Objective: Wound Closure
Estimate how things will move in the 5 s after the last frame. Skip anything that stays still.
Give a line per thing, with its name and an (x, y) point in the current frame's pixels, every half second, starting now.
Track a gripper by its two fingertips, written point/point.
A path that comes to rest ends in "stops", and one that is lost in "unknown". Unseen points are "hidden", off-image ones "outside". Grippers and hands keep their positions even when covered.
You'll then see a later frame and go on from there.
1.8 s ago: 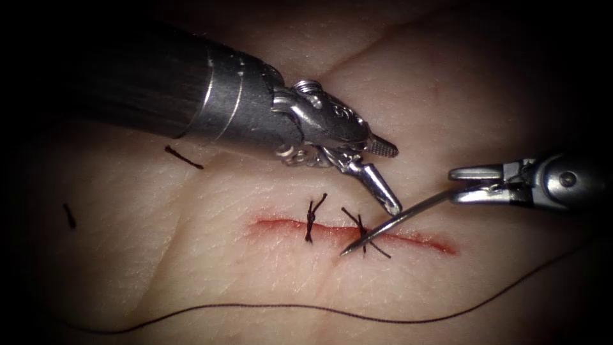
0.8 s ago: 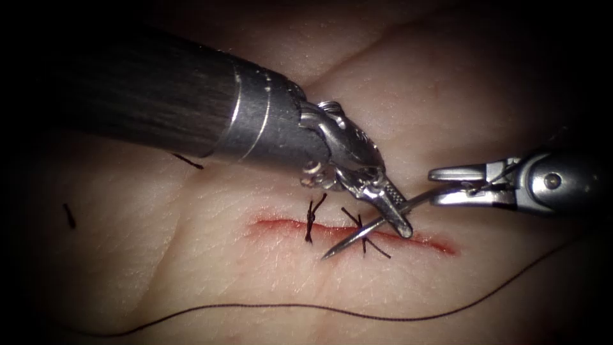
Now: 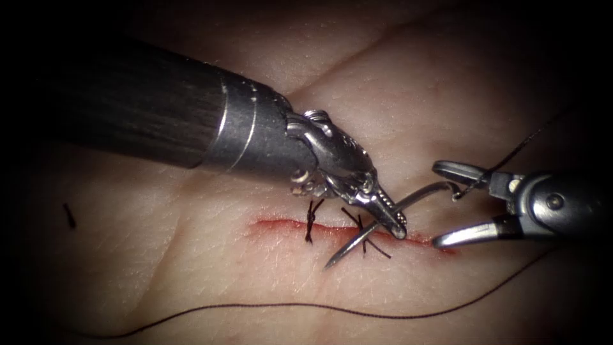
curved metal suture needle: (388, 213) (389, 204) (398, 205) (401, 206) (415, 209) (426, 201) (435, 191) (444, 180) (439, 181) (433, 190) (426, 202)
black suture thread: (388, 316) (402, 295) (402, 290) (402, 289) (402, 285) (384, 284) (362, 285) (340, 285) (339, 289) stops
left gripper: (401, 237)/(405, 223) (409, 219)/(412, 204) (423, 215)/(421, 206) (425, 218)/(426, 205) (433, 239)/(425, 174) (431, 253)/(422, 194) (424, 264)/(419, 228) (418, 276)/(416, 262) (412, 283)/(411, 274) (412, 287)/(411, 278) (411, 288)/(411, 280)
right gripper: (433, 242)/(433, 166) (450, 200)/(468, 143) (421, 196)/(444, 139) (406, 176)/(417, 150) (413, 177)/(420, 156) (423, 172)/(430, 152) (432, 165)/(440, 145) (441, 158)/(449, 137) (432, 163)/(440, 143) (424, 171)/(431, 152) (414, 181)/(421, 163)

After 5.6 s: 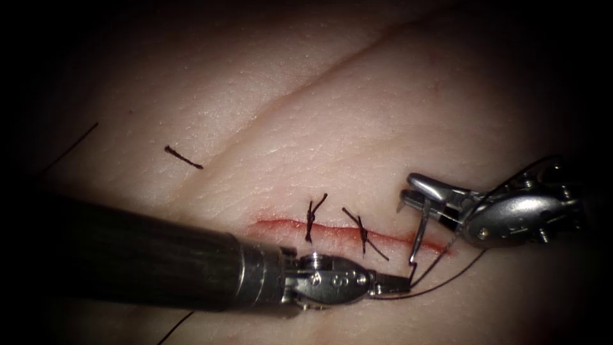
curved metal suture needle: (417, 218) (410, 234) (403, 249) (403, 255) (403, 260) (422, 249) (431, 237) (430, 226) (424, 218) (417, 207) (411, 197)
black suture thread: (340, 294) (338, 292) (335, 289) (335, 290) (335, 290) (335, 287) (335, 287) (339, 288) (340, 284) (343, 286) (354, 288)
left gripper: (410, 289)/(409, 281) (396, 286)/(395, 277) (381, 283)/(380, 274) (385, 283)/(384, 274) (388, 283)/(387, 274) (392, 277)/(391, 269) (403, 273)/(402, 264) (407, 275)/(406, 267) (403, 269)/(402, 260) (400, 270)/(399, 260) (394, 275)/(394, 266)
right gripper: (401, 195)/(409, 177) (394, 210)/(401, 193) (386, 225)/(393, 208) (386, 232)/(392, 216) (386, 239)/(392, 225) (401, 228)/(406, 212) (407, 218)/(414, 200) (405, 212)/(409, 193) (398, 207)/(400, 188) (393, 192)/(395, 173) (390, 174)/(392, 156)

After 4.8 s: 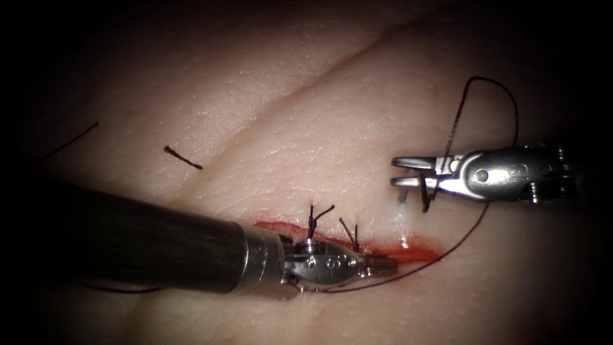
curved metal suture needle: (414, 199) (406, 193) (406, 190) (406, 192) (405, 192) (402, 202) (400, 224) (397, 236) (398, 234) (400, 229) (399, 226)
black suture thread: (345, 288) (369, 287) (375, 287) (377, 287) (376, 288) stops
left gripper: (397, 271)/(397, 262) (390, 282)/(388, 273) (393, 282)/(392, 273) stops
right gripper: (391, 181)/(393, 162) (390, 164)/(391, 147) (390, 153)/(392, 138) (388, 154)/(390, 141) (386, 159)/(386, 146) (383, 172)/(382, 160) (377, 197)/(376, 186) (380, 212)/(374, 191) (384, 204)/(379, 170) (385, 189)/(386, 150) (382, 180)/(384, 158)

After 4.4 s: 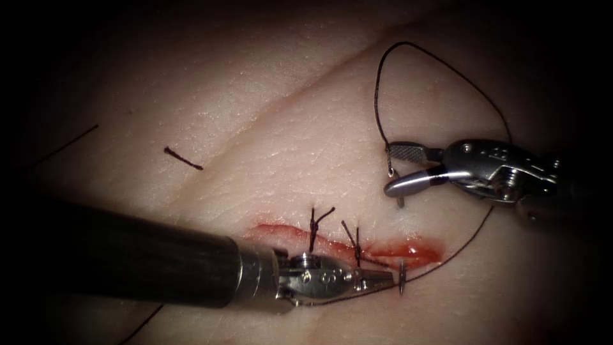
curved metal suture needle: (400, 230) (399, 226) (399, 231) (400, 261) (402, 261) (404, 242) (404, 237) (405, 232) (410, 259) (419, 316) (412, 330)
black suture thread: (372, 291) (373, 291) (372, 292) (369, 295) (375, 299) (383, 302) (383, 302) (380, 302) (367, 304) (347, 308) (333, 309)
left gripper: (394, 284)/(393, 275) (395, 284)/(394, 276) (395, 285)/(394, 277) (393, 290)/(391, 282) (389, 302)/(388, 291) (390, 315)/(391, 284) (407, 310)/(410, 265) (421, 297)/(423, 268) (433, 307)/(433, 289) (443, 343)/(443, 325) outside
right gripper: (385, 191)/(387, 149) (383, 182)/(384, 157) (381, 184)/(382, 172) (379, 218)/(382, 207) (402, 213)/(399, 196) (435, 196)/(424, 168) (436, 209)/(426, 179) (440, 217)/(429, 187) (448, 228)/(437, 197) (458, 241)/(451, 220) (447, 268)/(451, 241)

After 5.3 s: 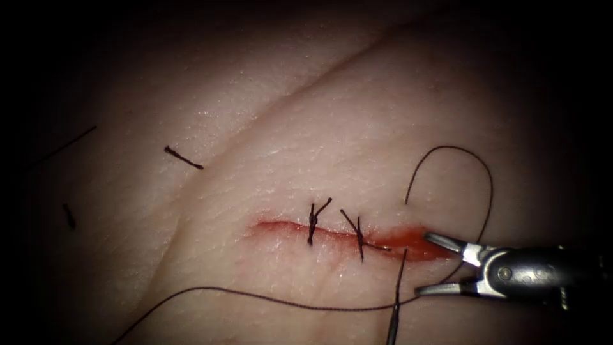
curved metal suture needle: (393, 329) (372, 312) (335, 290) (321, 205) (327, 136) (337, 118) (345, 144) (353, 169) (359, 187) (363, 194) (366, 200)
black suture thread: (329, 308) (330, 308) (335, 311) (328, 283) (322, 264) (321, 259) stops
left gripper: outside outside outside (338, 256)/(331, 225) (352, 215)/(345, 188) (369, 186)/(362, 163) (375, 214)/(370, 193) (381, 243)/(378, 222) (387, 262)/(385, 242) (390, 269)/(388, 249) (394, 275)/(392, 255)
right gripper: (416, 291)/(425, 236) (407, 279)/(412, 256) outside (439, 344)/(443, 292) (449, 326)/(456, 266) (449, 286)/(457, 225) (423, 233)/(426, 185) (397, 181)/(395, 145) (375, 151)/(371, 125) (360, 153)/(357, 133) (344, 156)/(344, 141)

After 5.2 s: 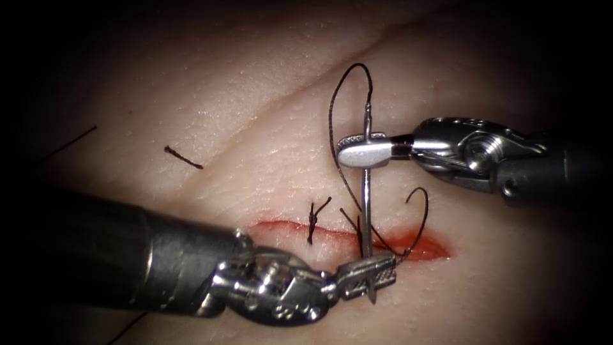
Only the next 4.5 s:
curved metal suture needle: (367, 202) (369, 194) (372, 198) (392, 189) (405, 166) (429, 209) (433, 212) (437, 214) (441, 214) (443, 203)
black suture thread: (324, 259) (325, 258) (325, 257) (330, 256) (340, 254) (369, 268) (370, 268) (372, 268) stops
left gripper: (396, 278)/(394, 258) (398, 268)/(397, 248) (392, 280)/(386, 243) (364, 298)/(343, 208) (345, 231)/(344, 220) (370, 248)/(370, 240) (383, 249)/(382, 241) (396, 250)/(395, 242) (406, 252)/(404, 245) (400, 258)/(399, 251)
right gripper: (338, 157)/(338, 145) (338, 174)/(337, 149) (337, 161)/(338, 149) (361, 147)/(362, 134) (387, 117)/(388, 103) (418, 163)/(421, 145) (422, 169)/(426, 151) (426, 176)/(430, 156) (430, 178)/(434, 158) (433, 163)/(437, 142)

